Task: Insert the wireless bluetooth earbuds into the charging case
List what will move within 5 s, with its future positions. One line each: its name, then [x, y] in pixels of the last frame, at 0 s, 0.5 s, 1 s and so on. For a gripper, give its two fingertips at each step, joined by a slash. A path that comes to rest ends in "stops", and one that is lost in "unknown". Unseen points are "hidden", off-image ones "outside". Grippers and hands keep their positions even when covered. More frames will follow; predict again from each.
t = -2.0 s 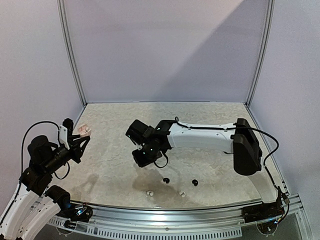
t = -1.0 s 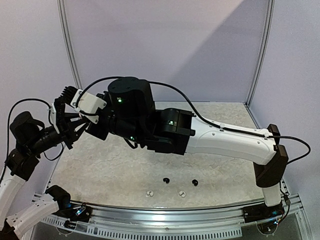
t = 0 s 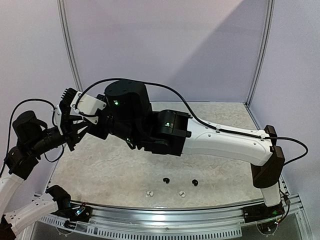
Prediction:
robot's right gripper: [83, 109]/[86, 105] [84, 111]/[87, 107] [85, 113]/[87, 109] [85, 114]/[88, 109] [85, 115]/[88, 110] [85, 115]/[89, 109] stops

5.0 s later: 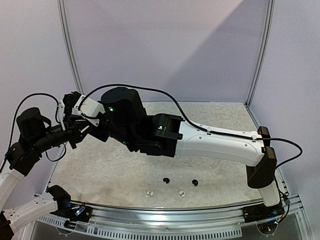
pink charging case: hidden hidden hidden hidden hidden hidden hidden hidden hidden [99, 122] [104, 139]
robot's left gripper: [94, 119]/[96, 122] [94, 119]/[96, 121] [94, 118]/[96, 121] [94, 118]/[96, 121] [93, 117]/[96, 120] [94, 118]/[96, 120] [95, 118]/[97, 121] [96, 119]/[98, 121] [97, 119]/[99, 122] [104, 129]/[105, 133] [107, 143]/[107, 148]
robot's right gripper: [87, 114]/[91, 108] [88, 113]/[92, 107] [88, 113]/[93, 106] [87, 114]/[93, 105] [86, 115]/[92, 107] [86, 115]/[92, 106] [86, 116]/[93, 105] [87, 117]/[95, 106] [85, 118]/[92, 107] [95, 121]/[101, 106] [102, 118]/[107, 107]

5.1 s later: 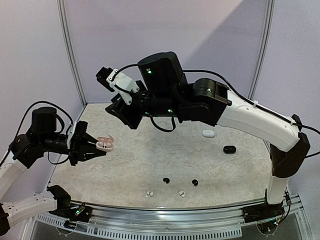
pink charging case: [105, 143] [104, 142] [103, 137] [102, 136] [126, 128] [157, 134] [159, 143] [160, 149] stops
robot's left gripper: [106, 147]/[106, 153] [105, 142]/[105, 147] [106, 139]/[106, 144] [105, 140]/[104, 145] [103, 125]/[108, 146] [93, 124]/[106, 139] [93, 125]/[106, 139] [95, 124]/[108, 139] [109, 124]/[121, 139] [122, 117]/[134, 130] [127, 112]/[138, 125]
robot's right gripper: [107, 110]/[113, 102] [102, 135]/[107, 128] [105, 145]/[113, 128] [103, 142]/[106, 134] [118, 132]/[121, 128] [154, 137]/[158, 137] [159, 146]/[162, 147] [159, 139]/[172, 142] [186, 119]/[196, 112] [208, 134]/[212, 122] [210, 139]/[212, 130]

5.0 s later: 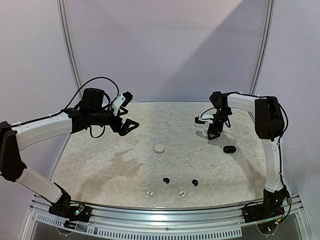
white charging case: [209, 134] [209, 133] hidden hidden hidden hidden [123, 130] [123, 130] [124, 129] [124, 129] [123, 132]
robot's left gripper: [127, 112]/[138, 125] [126, 112]/[137, 124] [121, 101]/[129, 112] [118, 106]/[122, 115] [122, 115]/[123, 118] [122, 123]/[122, 128] [122, 124]/[122, 130] [123, 124]/[121, 141] [123, 131]/[122, 137] [123, 130]/[122, 135] [122, 134]/[121, 140]
robot's right gripper: [210, 139]/[212, 130] [209, 137]/[211, 131] [163, 104]/[165, 94] [130, 116]/[132, 104] [127, 125]/[128, 110] [131, 132]/[137, 109] [128, 137]/[130, 129] [129, 136]/[130, 131] [129, 135]/[131, 129] [128, 137]/[132, 121] [128, 136]/[133, 120]

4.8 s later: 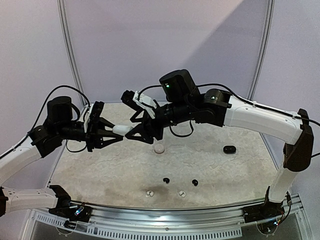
white charging case: [123, 130] [123, 133] [123, 134] [124, 134] [125, 133] [125, 137] [124, 141] [123, 143] [123, 144] [124, 138] [125, 135]
robot's left gripper: [123, 132]/[122, 138] [122, 134]/[121, 141] [121, 136]/[121, 143] [123, 137]/[123, 143] [123, 135]/[123, 141] [122, 138]/[122, 143] [123, 142]/[122, 148] [123, 144]/[122, 149] [122, 145]/[122, 151] [123, 142]/[123, 153] [123, 134]/[122, 145]
robot's right gripper: [128, 135]/[132, 120] [128, 136]/[133, 121] [131, 129]/[137, 117] [131, 130]/[137, 117] [136, 121]/[143, 111] [174, 155]/[182, 152] [138, 145]/[145, 133] [125, 142]/[128, 135] [126, 146]/[127, 141] [127, 141]/[128, 136] [127, 137]/[129, 132]

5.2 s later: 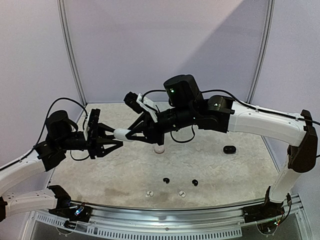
robot's right gripper: [127, 137]/[129, 131] [128, 137]/[129, 132] [128, 137]/[129, 132] [128, 137]/[129, 131] [127, 136]/[129, 131] [127, 137]/[129, 131] [126, 137]/[130, 125] [128, 134]/[132, 123] [129, 131]/[134, 121] [128, 132]/[134, 121] [164, 130]/[170, 128]

